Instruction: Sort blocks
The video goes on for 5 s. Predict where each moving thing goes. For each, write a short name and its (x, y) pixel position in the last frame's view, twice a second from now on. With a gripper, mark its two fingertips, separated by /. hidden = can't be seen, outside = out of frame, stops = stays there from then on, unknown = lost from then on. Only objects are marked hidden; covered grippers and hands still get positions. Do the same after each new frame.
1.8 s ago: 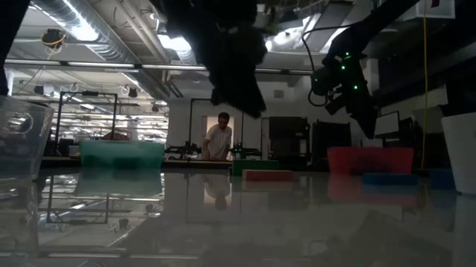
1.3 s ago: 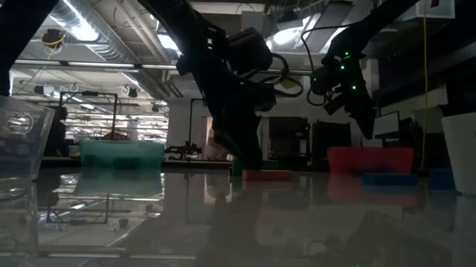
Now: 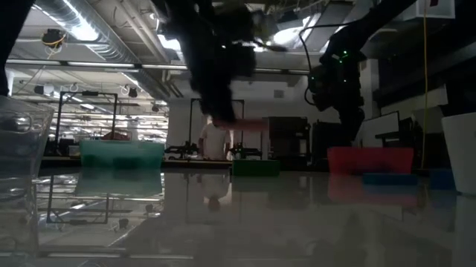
green block: (256, 168) (256, 168) (256, 168) (255, 168) (232, 146) (188, 101) (164, 68) (153, 36) (161, 23) (169, 9) (170, 6)
robot's left gripper: (233, 129)/(233, 125) (40, 53)/(24, 38) outside outside outside (53, 68)/(47, 60) (118, 62)/(124, 60) (137, 23)/(141, 15) outside outside outside
robot's right gripper: (350, 129)/(354, 137) (305, 124)/(303, 130) (278, 131)/(271, 132) (276, 172)/(272, 167) (260, 163)/(260, 162) (177, 86)/(179, 88) (169, 85)/(171, 86) (152, 38)/(153, 43) outside outside outside

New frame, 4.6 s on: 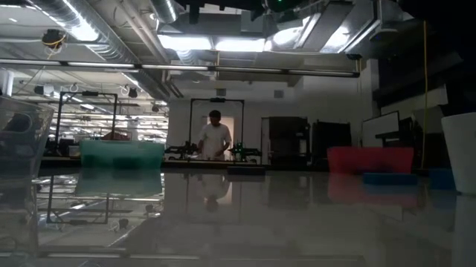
green block: (171, 6) (170, 6) (135, 31) (138, 78) (140, 120) (140, 143) (140, 152) stops
dark flat block: (246, 171) (246, 171) (246, 171) (246, 171) (246, 171) (246, 171) (245, 170) (246, 155) (248, 97) hidden hidden
robot's left gripper: outside outside (144, 29)/(146, 28) (133, 102)/(135, 102) (145, 121)/(149, 121) (152, 121)/(161, 120) (162, 107)/(170, 103) (165, 106)/(173, 102) (171, 104)/(178, 99) stops
robot's right gripper: outside outside (183, 54)/(189, 69) (226, 141)/(230, 143) (233, 154)/(236, 154) (244, 156)/(245, 156) (247, 169)/(248, 168) (254, 159)/(255, 160) (256, 62)/(257, 75) outside/(287, 14) outside

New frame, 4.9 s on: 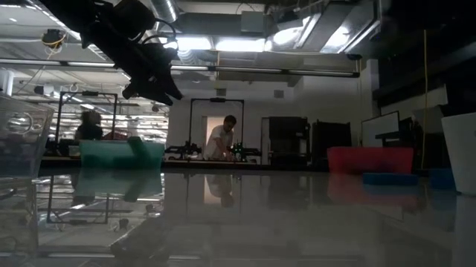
blue block: (390, 179) (390, 179) (390, 179) (390, 179) (390, 179) (390, 179) (388, 179) (363, 161) (336, 136) (331, 120) (327, 106)
robot's left gripper: (173, 103)/(180, 99) (173, 103)/(180, 99) (173, 104)/(180, 99) (194, 78)/(198, 71) (146, 36)/(145, 24) (124, 38)/(118, 24) (121, 40)/(113, 27) (116, 59)/(109, 47) (125, 61)/(118, 51) (129, 48)/(121, 37) (122, 27)/(111, 15)
robot's right gripper: outside/(435, 12) outside outside outside (366, 85)/(358, 94) (384, 147)/(365, 147) (390, 177)/(375, 175) (375, 173)/(370, 173) (307, 114)/(305, 116) (306, 94)/(307, 94) (331, 104)/(332, 104)

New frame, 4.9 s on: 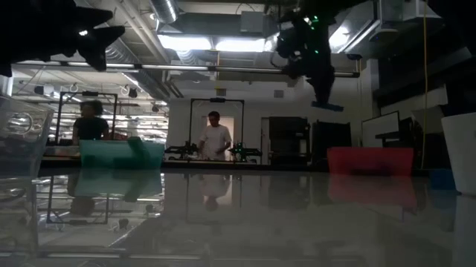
blue block: (448, 179) (448, 179) (448, 179) (448, 179) (447, 179) (446, 179) (445, 179) (416, 164) (357, 131) hidden hidden
robot's left gripper: (123, 30)/(113, 17) (120, 25)/(107, 12) (111, 23)/(95, 10) (110, 28)/(93, 16) (111, 30)/(94, 18) (111, 30)/(94, 18) (111, 34)/(95, 22) (111, 34)/(95, 23) (111, 34)/(95, 23) (109, 58)/(93, 47) (109, 58)/(93, 47)
robot's right gripper: (323, 102)/(324, 103) (340, 107)/(343, 107) (333, 101)/(338, 104) (323, 89)/(323, 94) (436, 104)/(419, 111) (468, 154)/(442, 156) (464, 172)/(437, 173) (455, 177)/(446, 178) (358, 122)/(353, 123) (353, 123)/(352, 122) (366, 128)/(366, 126)

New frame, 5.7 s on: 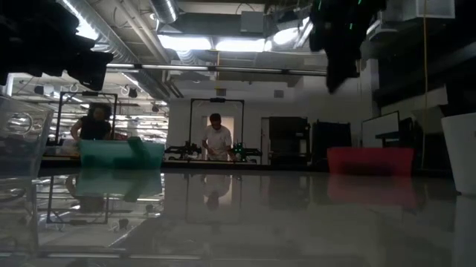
blue block: hidden hidden hidden hidden hidden hidden hidden (431, 182) (394, 179) (356, 177) (356, 177)
robot's right gripper: (332, 85)/(335, 93) (337, 65)/(335, 73) (390, 82)/(379, 96) (416, 53)/(401, 72) (398, 62)/(399, 84) (415, 112)/(448, 127) (450, 149)/outside (465, 182)/outside (355, 159)/(383, 173) (301, 111)/(317, 131) (304, 105)/(310, 119)

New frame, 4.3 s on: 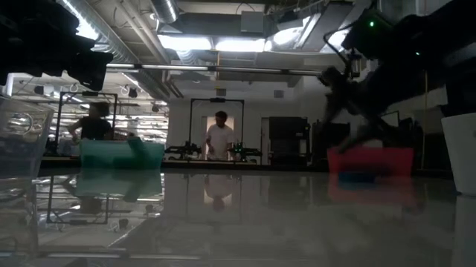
blue block: (356, 177) (356, 177) (356, 177) (356, 175) (351, 169) (323, 148) (341, 168) stops
robot's right gripper: (319, 133)/(338, 150) (299, 106)/(312, 125) (346, 130)/(336, 130) (374, 172)/(355, 167) (369, 182)/(354, 180) (326, 150)/(326, 150) (355, 132)/(356, 130) (356, 137)/(357, 137) (343, 128)/(348, 132) (349, 144)/(361, 145) (343, 161)/(355, 160)

